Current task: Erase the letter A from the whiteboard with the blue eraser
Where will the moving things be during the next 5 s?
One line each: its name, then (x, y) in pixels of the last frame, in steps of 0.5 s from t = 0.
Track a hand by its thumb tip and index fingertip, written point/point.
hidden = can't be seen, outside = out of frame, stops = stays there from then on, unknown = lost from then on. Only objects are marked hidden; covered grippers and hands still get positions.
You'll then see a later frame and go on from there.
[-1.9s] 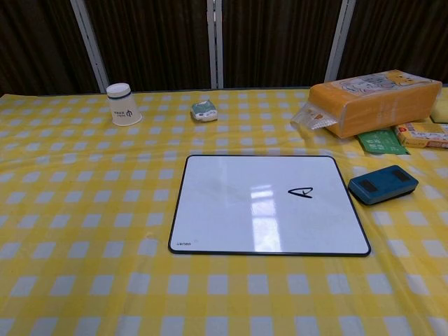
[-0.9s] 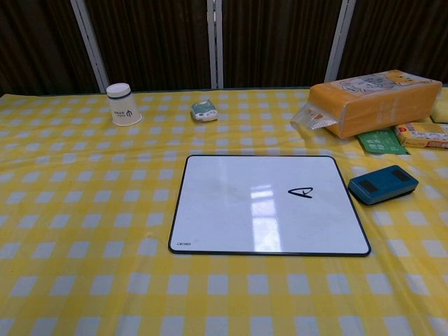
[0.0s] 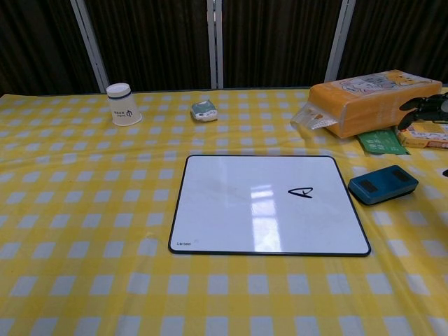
blue eraser: (383, 185) (383, 185) (383, 185) (383, 185) (382, 185) (372, 179) (340, 164) (283, 157) (247, 183) (254, 195) (282, 188)
right robot hand: (445, 173)/(400, 129) (421, 186)/(382, 155) (399, 192)/(360, 157) (393, 197)/(359, 165) (389, 198)/(362, 172) (377, 193)/(356, 168) (344, 179)/(328, 150) (288, 173)/(274, 139) (246, 197)/(234, 166) (253, 207)/(241, 181) (281, 202)/(269, 175)

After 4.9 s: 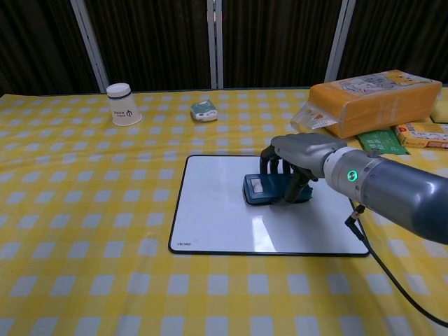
blue eraser: (277, 189) (302, 183) (321, 176) (322, 173) (268, 182) (253, 186) (269, 185) (297, 182) (292, 182) (267, 186) (310, 175)
right robot hand: (276, 203)/(264, 176) (300, 197)/(289, 171) (318, 190)/(307, 162) (318, 186)/(309, 157) (262, 194)/(257, 165) (248, 199)/(243, 170) (263, 197)/(258, 170) (291, 193)/(286, 167) (286, 193)/(281, 167) (261, 197)/(256, 170) (304, 186)/(300, 160)

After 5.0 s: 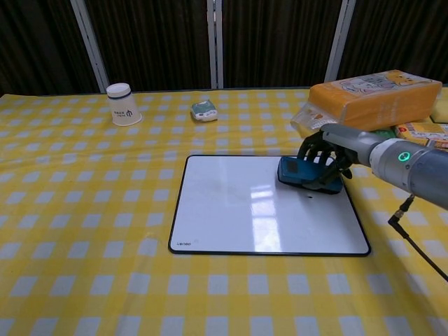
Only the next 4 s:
blue eraser: (310, 175) (332, 158) (284, 186) (263, 198) (295, 190) (332, 174) (368, 159) (404, 180) (393, 195)
right robot hand: (304, 186)/(300, 160) (325, 167)/(321, 141) (278, 198)/(273, 170) (257, 211)/(252, 182) (289, 202)/(285, 174) (325, 184)/(320, 157) (363, 172)/(355, 143) (405, 197)/(388, 166) (416, 198)/(382, 131)

